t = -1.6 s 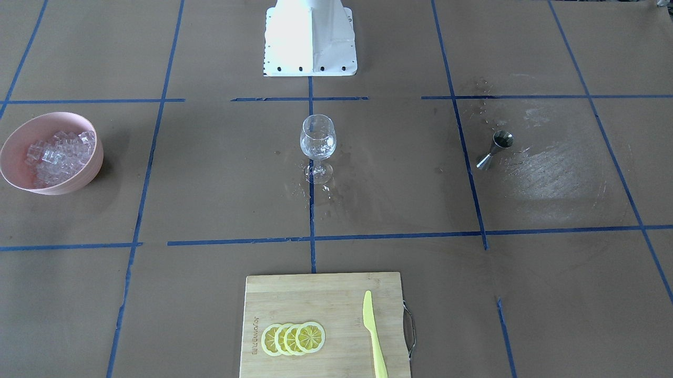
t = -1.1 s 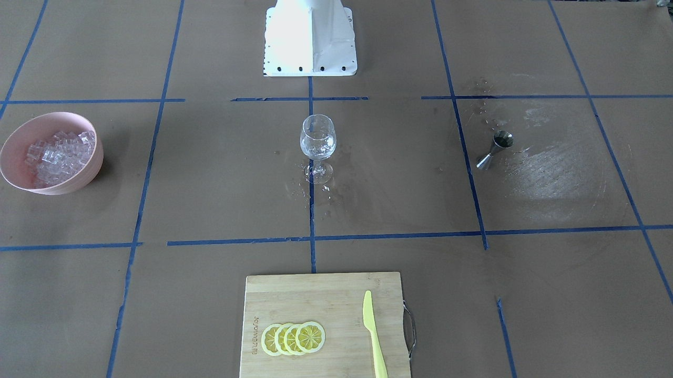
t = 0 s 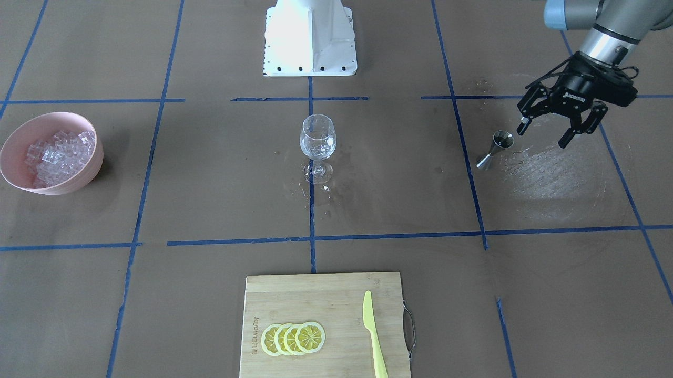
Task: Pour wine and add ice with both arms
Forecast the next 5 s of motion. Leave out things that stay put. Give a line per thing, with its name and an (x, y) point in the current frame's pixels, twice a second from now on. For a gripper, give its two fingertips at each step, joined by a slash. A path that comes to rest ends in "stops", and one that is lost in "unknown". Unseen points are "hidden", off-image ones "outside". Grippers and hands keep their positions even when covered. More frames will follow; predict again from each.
steel jigger: (495, 149) (495, 149) (495, 149) (495, 149) (495, 149) (495, 149) (495, 149) (496, 149) (497, 149) (498, 149) (474, 142)
robot's left gripper: (560, 148)/(521, 135) (523, 120)/(487, 115) (525, 117)/(489, 116) (509, 121)/(476, 122) (513, 136)/(479, 139) (515, 146)/(483, 149) (511, 151)/(478, 155) (508, 155)/(480, 159) (506, 158)/(485, 161) (499, 160)/(491, 161) (495, 155)/(487, 155)

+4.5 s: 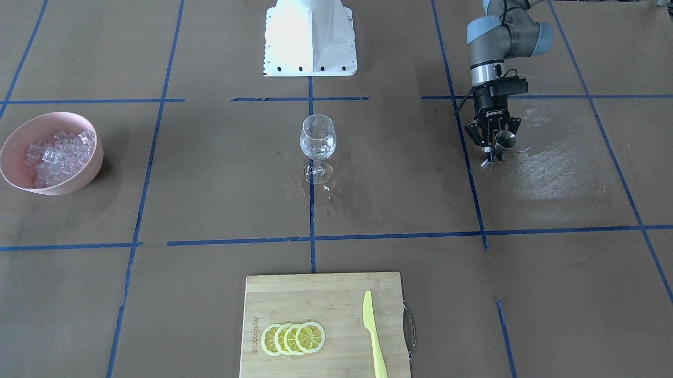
steel jigger: (498, 149) (473, 141) (448, 134) (423, 128) (397, 126) (372, 124) (357, 124) stops
robot's left gripper: (499, 160)/(491, 161) (494, 154)/(486, 155) (448, 145)/(439, 145) (407, 140)/(397, 138) (374, 134)/(365, 131) (367, 136)/(360, 133) (362, 139)/(356, 137) (355, 139)/(350, 137) (356, 140)/(353, 138) (361, 140)/(359, 139) (362, 139)/(361, 137)

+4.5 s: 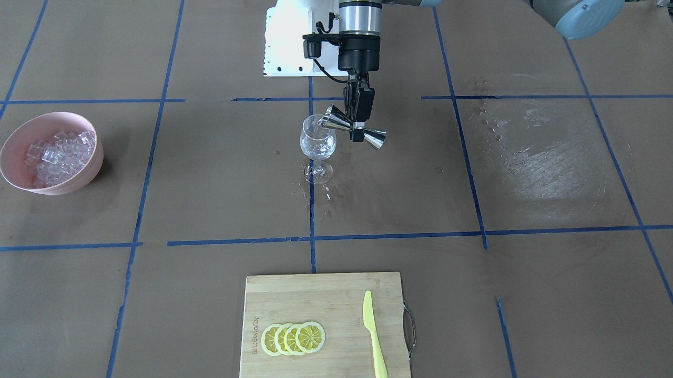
steel jigger: (353, 127) (353, 126) (353, 125) (368, 123) (387, 121) (407, 119) (465, 131) (522, 143) (536, 144) (538, 141) (534, 138)
robot's left gripper: (361, 140)/(359, 139) (362, 139)/(361, 137) (358, 138)/(358, 136) (358, 135)/(357, 134) (379, 132)/(373, 131) (412, 136)/(403, 134) (468, 146)/(459, 144) (523, 158)/(515, 157) (543, 156)/(535, 155) (533, 153)/(526, 152) (529, 151)/(522, 151)

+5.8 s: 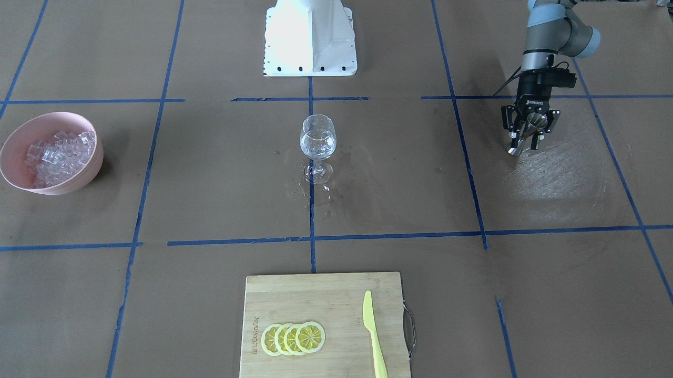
robot's left gripper: (531, 150)/(515, 148) (538, 145)/(506, 141) (535, 130)/(504, 124) (536, 116)/(508, 107) (567, 108)/(538, 100) (601, 120)/(568, 110) (631, 161)/(591, 151) (644, 184)/(601, 175) (645, 184)/(603, 176) (644, 180)/(603, 174) (644, 177)/(604, 171)
robot's right gripper: outside outside outside outside outside (7, 237)/outside (49, 212)/(6, 216) (59, 165)/(14, 164) (68, 162)/(30, 159) (67, 167)/(42, 163) (62, 165)/(50, 164)

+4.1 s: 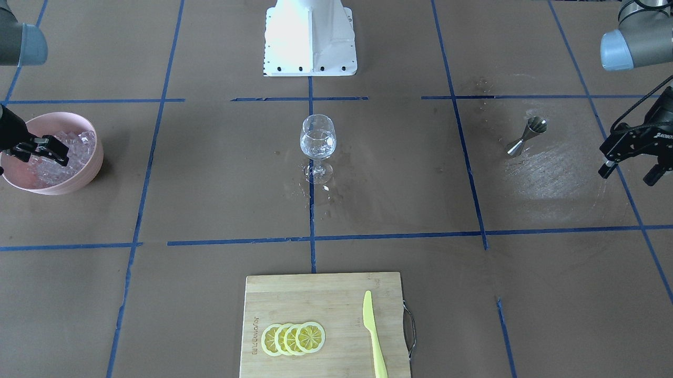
clear ice cube: (52, 156) (52, 156) (52, 156) (52, 156) (54, 154) (100, 149) (174, 141) (248, 133) (285, 127) (296, 122) (308, 118)
robot's left gripper: (645, 183)/(603, 176) (644, 179)/(603, 173) (644, 176)/(604, 170) (644, 172)/(604, 166) (645, 170)/(605, 164) (646, 169)/(605, 162) (645, 168)/(605, 161) stops
robot's right gripper: (69, 164)/(33, 161) (64, 167)/(47, 164) (63, 165)/(49, 163) (60, 158)/(47, 156) (58, 157)/(50, 156) (64, 149)/(55, 149) (120, 150)/(111, 151) (253, 133)/(245, 133) (300, 124)/(292, 125) (313, 115)/(305, 116) (318, 114)/(309, 115)

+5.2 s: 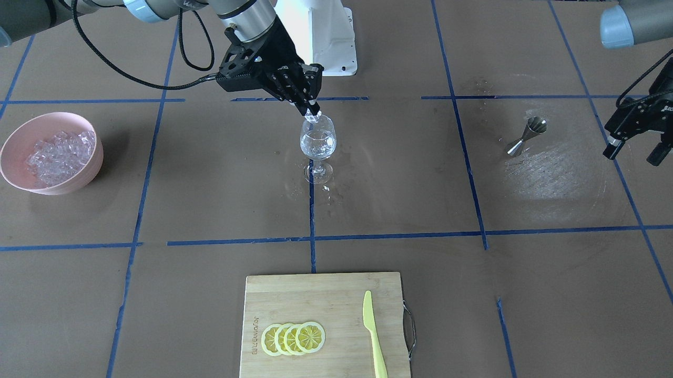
clear ice cube: (312, 116) (315, 129) (318, 142) stops
robot's left gripper: (650, 164)/(609, 157) (654, 162)/(612, 156) (656, 161)/(614, 155) outside/(629, 162) outside outside outside outside outside outside outside
robot's right gripper: (318, 115)/(309, 115) (321, 115)/(303, 116) (277, 125)/(259, 125) (145, 162)/(125, 162) (27, 191)/outside outside outside outside outside outside outside

